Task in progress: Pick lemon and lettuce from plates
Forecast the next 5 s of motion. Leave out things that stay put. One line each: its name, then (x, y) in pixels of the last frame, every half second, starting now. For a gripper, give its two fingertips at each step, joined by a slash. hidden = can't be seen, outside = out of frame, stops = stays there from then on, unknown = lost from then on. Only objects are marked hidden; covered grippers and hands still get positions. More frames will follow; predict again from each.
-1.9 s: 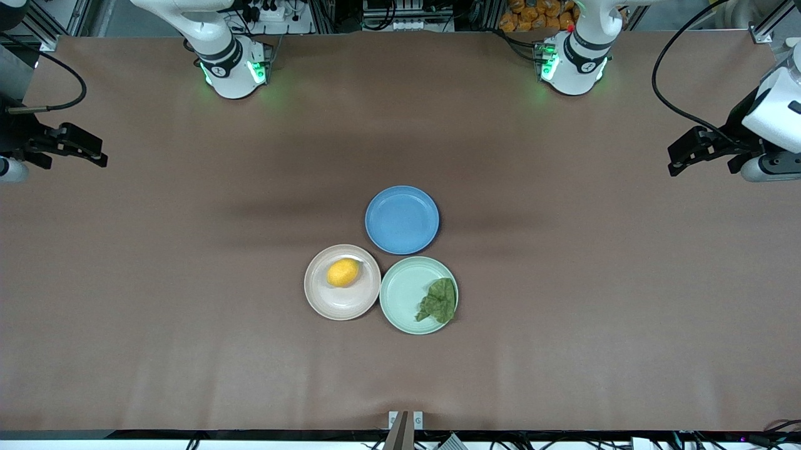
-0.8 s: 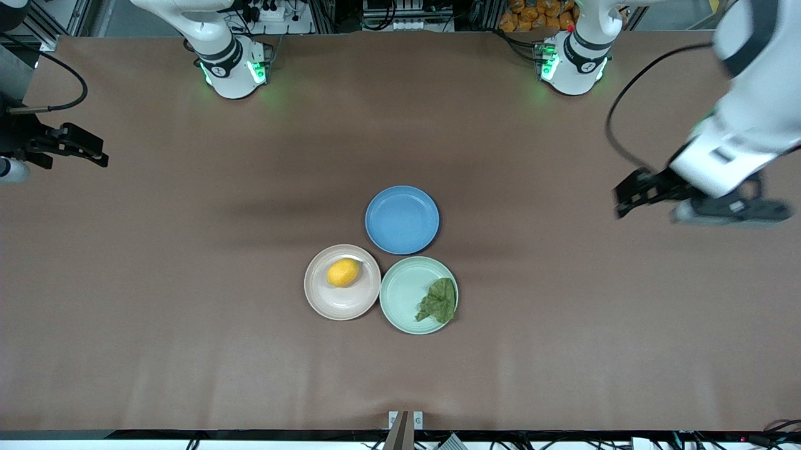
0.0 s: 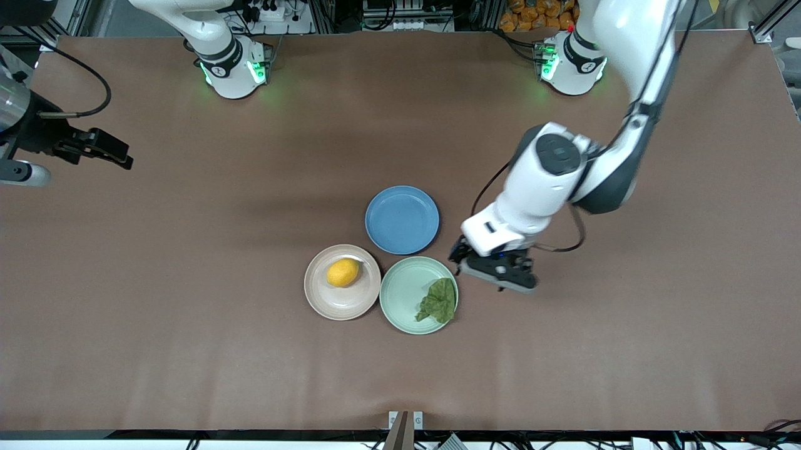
green lettuce leaf: (437, 301) (437, 301) (437, 301) (434, 302) (432, 303) (434, 307) (451, 311) (511, 310) (548, 301) (573, 292) (576, 286)
robot's left gripper: (458, 273)/(498, 287) (426, 280)/(459, 298) (426, 288)/(454, 307) (426, 290)/(448, 306) (432, 296)/(443, 303) (437, 301)/(438, 302) (451, 305)/(452, 306) (529, 304)/(531, 305) (579, 298)/(580, 298) (576, 292)/(582, 291) (580, 301)/(606, 300)
robot's right gripper: (82, 160)/(130, 164) (116, 157)/(160, 169) (166, 161)/(206, 178) (208, 172)/(247, 188) (262, 212)/(298, 228) (294, 236)/(327, 251) (317, 246)/(347, 261) (323, 255)/(352, 271) (331, 262)/(358, 278) stops

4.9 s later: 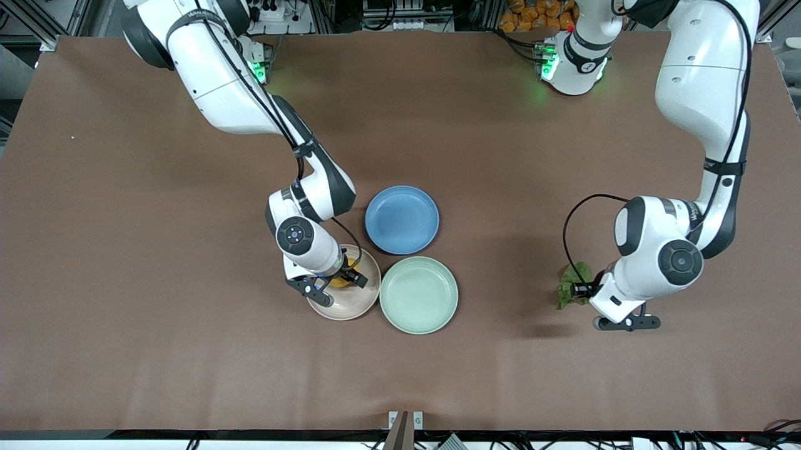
yellow lemon: (343, 273) (341, 273) (336, 274) (323, 276) (284, 274) (236, 269) (192, 260) (165, 258) (169, 261) (174, 261) (178, 260)
robot's left gripper: (577, 297)/(597, 296) (613, 303)/(656, 303) (652, 251)/(703, 250) (675, 192)/(731, 191) (680, 185)/(734, 185) (689, 184)/(743, 184) (682, 184)/(736, 184) (673, 183)/(726, 183) (675, 181)/(729, 182) (669, 175)/(724, 176) (675, 173)/(731, 174)
robot's right gripper: (333, 266)/(359, 282) (336, 269)/(356, 281) (332, 272)/(350, 283) (319, 273)/(338, 283) (279, 273)/(301, 281) (233, 270)/(256, 274) (191, 261)/(214, 260) (158, 259)/(181, 257) (169, 263)/(191, 261) (173, 263)/(195, 261) (176, 263)/(198, 261)

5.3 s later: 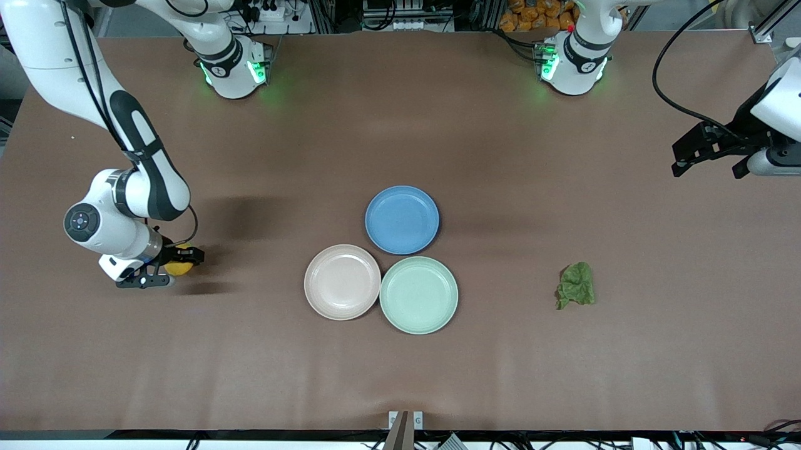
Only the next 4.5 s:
robot's right gripper: (176, 264)/(197, 262) (176, 265)/(199, 264) (170, 266)/(202, 264) (161, 266)/(193, 264) (140, 263)/(175, 260) (122, 238)/(160, 237) (92, 197)/(136, 196) (66, 168)/(114, 167) (54, 153)/(103, 152) (51, 161)/(101, 159)

